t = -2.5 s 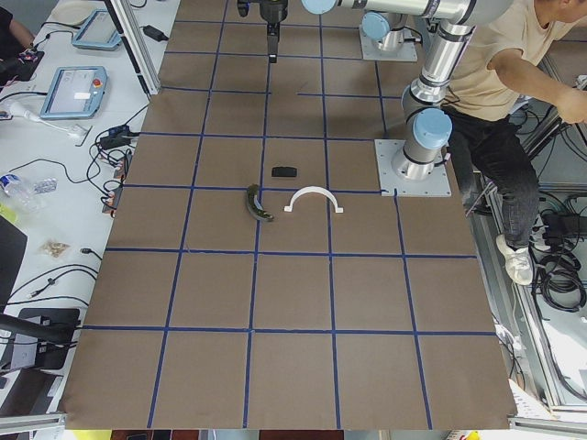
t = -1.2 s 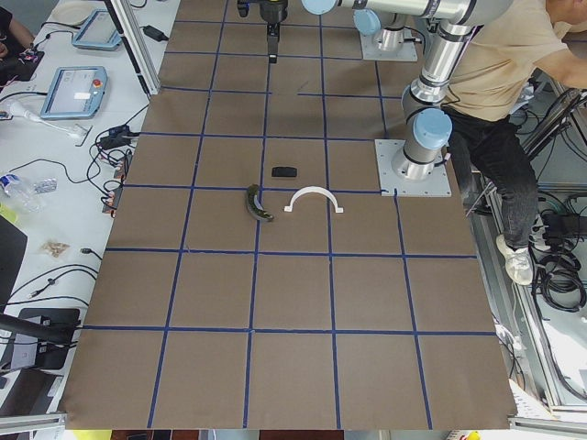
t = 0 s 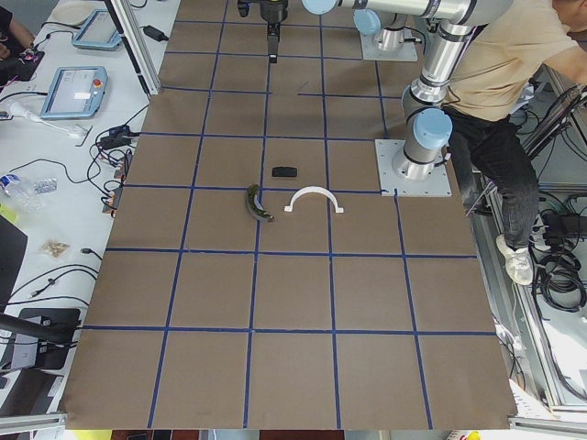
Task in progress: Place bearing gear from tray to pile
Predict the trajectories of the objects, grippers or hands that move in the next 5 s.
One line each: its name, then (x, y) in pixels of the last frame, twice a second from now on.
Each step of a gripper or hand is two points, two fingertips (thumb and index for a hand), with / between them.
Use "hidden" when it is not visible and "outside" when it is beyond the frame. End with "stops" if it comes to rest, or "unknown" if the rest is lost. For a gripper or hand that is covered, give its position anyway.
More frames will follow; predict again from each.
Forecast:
small black bearing gear: hidden hidden hidden hidden hidden hidden (263, 58) (275, 87) (280, 100) stops
robot's left gripper: (273, 63)/(275, 44) (273, 63)/(275, 44) (273, 63)/(274, 44) (273, 63)/(275, 44) (273, 63)/(275, 44) (273, 63)/(274, 44) (273, 63)/(274, 44) (274, 63)/(275, 44) (274, 63)/(275, 44) (274, 69)/(274, 50) (273, 93)/(273, 75)
robot's right gripper: outside outside outside outside outside (258, 13)/(259, 10) (263, 70)/(264, 67) (279, 98)/(281, 94) (276, 87)/(278, 76) (262, 45)/(263, 32) (268, 7)/outside

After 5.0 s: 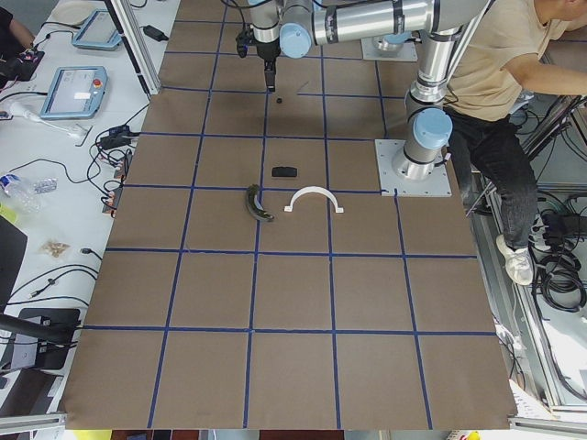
small black bearing gear: (280, 100) (280, 100) (280, 100) (280, 100) (280, 100) (280, 100) (279, 99) (277, 100) (275, 127) (273, 154) (275, 173)
robot's left gripper: (273, 91)/(274, 73) (273, 104)/(273, 87) (273, 107)/(274, 91) (276, 106)/(277, 91) (280, 107)/(281, 92) (281, 106)/(282, 91) (280, 103)/(281, 96) (277, 98)/(277, 94) (271, 109)/(272, 105) (270, 153)/(271, 148) (279, 179)/(280, 174)
robot's right gripper: (267, 10)/outside outside outside outside outside outside outside outside outside outside outside

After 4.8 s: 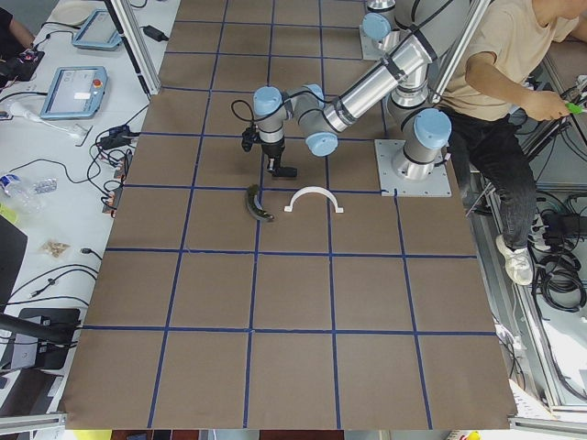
small black bearing gear: (271, 170) (281, 176) (289, 181) stops
small black bearing gear: hidden hidden (271, 50) hidden hidden hidden hidden (282, 95) (282, 95) (282, 95) (275, 109)
green-handled reacher tool: (575, 108) (574, 113) (572, 117) hidden hidden hidden hidden hidden hidden (584, 128) (533, 150)
hand on the left: (565, 103)/(568, 113) (562, 106)/(564, 117) (559, 109)/(560, 121) outside outside outside outside outside outside (584, 117)/(583, 132) (537, 124)/(534, 139)
hand on the right: outside outside outside outside outside outside outside (491, 100)/(488, 110) (493, 113)/(489, 122) (494, 126)/(490, 135) (489, 131)/(486, 141)
robot's left gripper: (277, 175)/(278, 170) (284, 182)/(285, 176) (290, 183)/(291, 178) (287, 187)/(289, 172) (271, 177)/(275, 157) (265, 148)/(268, 130) (269, 120)/(270, 104) (277, 101)/(278, 87) (281, 100)/(281, 86) (281, 96)/(282, 92) (276, 99)/(276, 94)
robot's right gripper: outside (266, 9)/(266, 6) (273, 54)/(274, 51) (279, 87)/(280, 83) (284, 93)/(286, 88) (273, 75)/(277, 62) (267, 19)/(268, 6) outside outside stops

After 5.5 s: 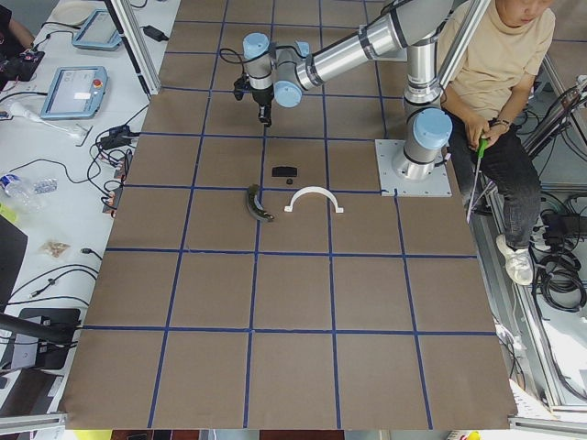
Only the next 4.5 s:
small black bearing gear: (267, 124) (265, 160) (267, 170) (270, 178) (271, 182) stops
hand on the right: (483, 136)/(482, 147) (485, 142)/(484, 154) (484, 143)/(484, 157) stops
robot's left gripper: (268, 126)/(269, 122) (266, 162)/(268, 157) (268, 179)/(269, 174) (269, 182)/(270, 176) (266, 184)/(270, 167) (263, 154)/(269, 133) (287, 108)/(289, 85) (298, 79)/(300, 61) (286, 61)/(288, 42) (275, 57)/(278, 38)

